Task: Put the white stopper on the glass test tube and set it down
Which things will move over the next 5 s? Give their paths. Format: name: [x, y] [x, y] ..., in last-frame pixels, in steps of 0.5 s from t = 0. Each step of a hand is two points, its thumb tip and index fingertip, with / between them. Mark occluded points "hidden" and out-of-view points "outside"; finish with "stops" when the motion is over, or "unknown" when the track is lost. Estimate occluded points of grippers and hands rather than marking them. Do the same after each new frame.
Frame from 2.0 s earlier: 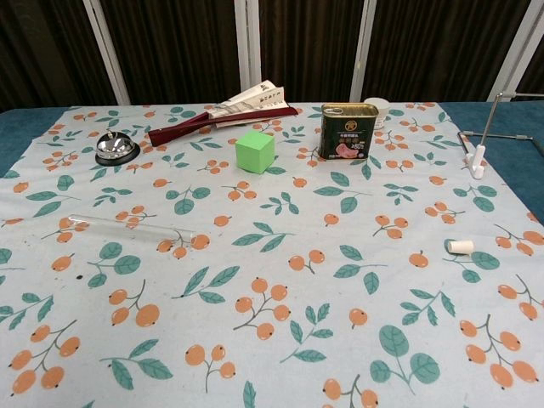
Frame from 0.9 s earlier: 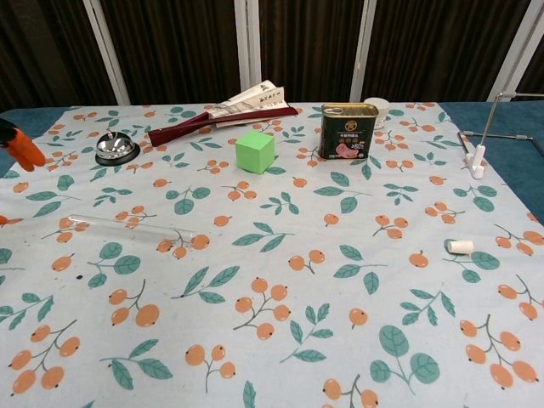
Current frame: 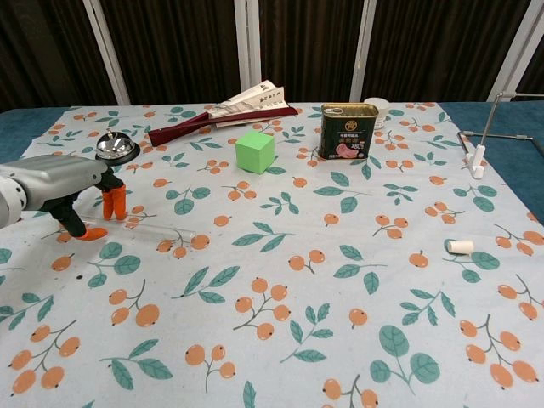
glass test tube: [132, 229] [132, 229] [131, 229] [130, 225] [131, 214] [136, 181] [129, 141] [126, 104] [130, 99] [135, 105] [135, 106]
left robot hand: [106, 232]/[121, 218] [113, 235]/[125, 222] [118, 235]/[128, 223] [122, 233]/[129, 221] [123, 223]/[128, 209] [127, 194]/[130, 179] [116, 156]/[120, 140] [116, 121]/[119, 103] [119, 117]/[122, 99] [123, 122]/[127, 105] [123, 123]/[127, 106]
right robot hand: outside outside outside outside outside outside outside [513, 243]/[492, 195] [490, 259]/[479, 224] [479, 259]/[471, 229] [469, 255]/[465, 231]

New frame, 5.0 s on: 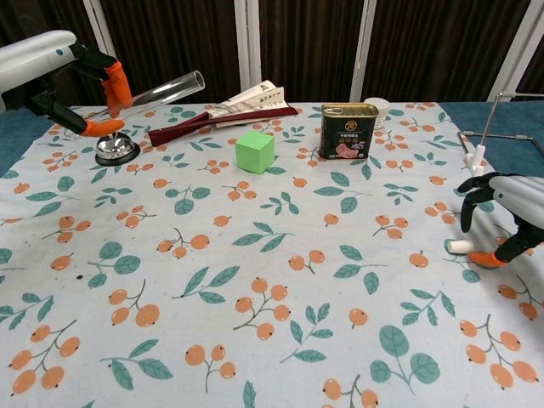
glass test tube: [135, 106] [133, 108] [137, 110] [168, 117] [219, 116] [263, 111] [264, 109] [261, 116] [256, 117] [256, 125] [260, 128]
white stopper: [461, 247] [460, 245] [457, 241] [447, 173] [429, 79] [416, 48] [408, 49] [393, 54] [368, 61] [352, 67] [349, 74]
left robot hand: [123, 123]/[127, 106] [122, 124]/[125, 108] [126, 127]/[128, 110] [158, 133]/[160, 117] [209, 132]/[210, 117] [252, 131]/[252, 116] [255, 127]/[252, 114] [253, 134]/[250, 121] [248, 134]/[245, 122] [249, 142]/[246, 130] [254, 145]/[250, 133]
right robot hand: [469, 255]/[465, 231] [466, 252]/[465, 235] [463, 249]/[464, 233] [453, 183]/[456, 164] [434, 91]/[439, 68] [422, 59]/[422, 35] [416, 59]/[413, 35] [400, 63]/[399, 40] [376, 70]/[371, 48] [360, 75]/[356, 54] [356, 82]/[353, 61]

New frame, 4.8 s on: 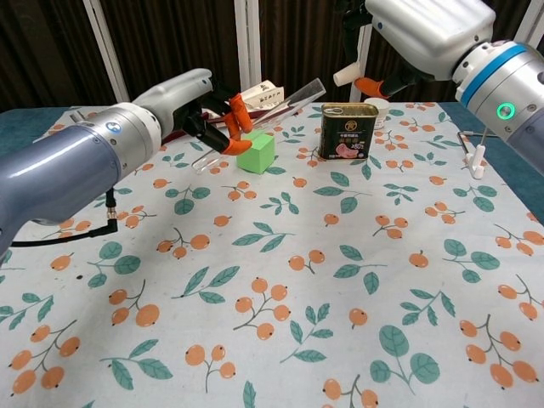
glass test tube: [258, 127] [264, 129] [266, 129] [269, 128] [270, 129] [274, 129] [275, 127] [277, 127] [278, 124] [277, 123] [272, 122]
white stopper: [348, 74] [350, 73] [349, 76] [347, 79] [346, 83] [344, 84] [343, 85] [343, 84] [345, 83] [352, 96] [343, 118]
left robot hand: [252, 144]/[248, 132] [257, 147]/[253, 135] [260, 147]/[256, 135] [262, 146]/[258, 134] [263, 146]/[259, 134] [266, 146]/[263, 135] [269, 145]/[265, 134] [271, 145]/[267, 133] [272, 142]/[267, 129] [271, 137]/[267, 124] [265, 131]/[261, 119]
right robot hand: [355, 82]/[352, 61] [358, 82]/[354, 61] [357, 84]/[353, 64] [356, 87]/[352, 67] [354, 91]/[350, 70] [353, 92]/[349, 72] [352, 92]/[348, 72] [352, 91]/[347, 71] [353, 90]/[343, 63] [362, 90]/[339, 40] [371, 95]/[353, 53]

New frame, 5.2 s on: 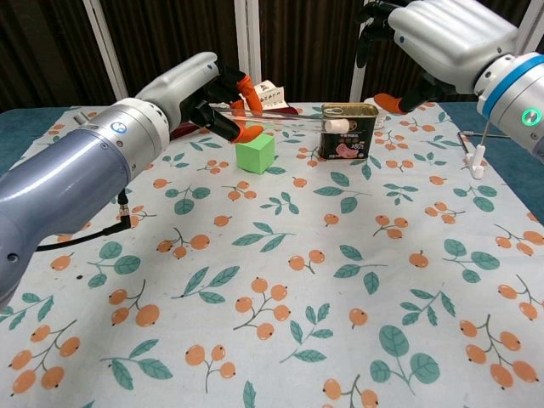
glass test tube: [270, 120] [265, 125] [255, 135] [242, 153] [233, 175] [235, 191] [238, 203] [235, 212] [228, 220] [218, 227] [218, 227]
white stopper: [337, 126] [329, 131] [318, 140] [304, 158] [294, 180] [295, 195] [296, 207] [294, 215] [290, 219] [286, 215] [286, 215]
left robot hand: [263, 128]/[258, 116] [257, 134]/[252, 122] [245, 144]/[242, 131] [232, 162]/[229, 149] [223, 185]/[221, 171] [225, 200]/[223, 186] [228, 211]/[226, 199] [223, 220]/[222, 207] [213, 223]/[214, 206] [203, 220]/[207, 195] [156, 154]/[166, 83]
right robot hand: [374, 98]/[360, 66] [383, 100]/[370, 70] [392, 99]/[379, 69] [401, 95]/[388, 64] [409, 89]/[397, 58] [414, 83]/[403, 52] [416, 81]/[405, 50] [416, 80]/[405, 49] [416, 76]/[405, 44] [420, 71]/[409, 37] [479, 93]/[476, 38]

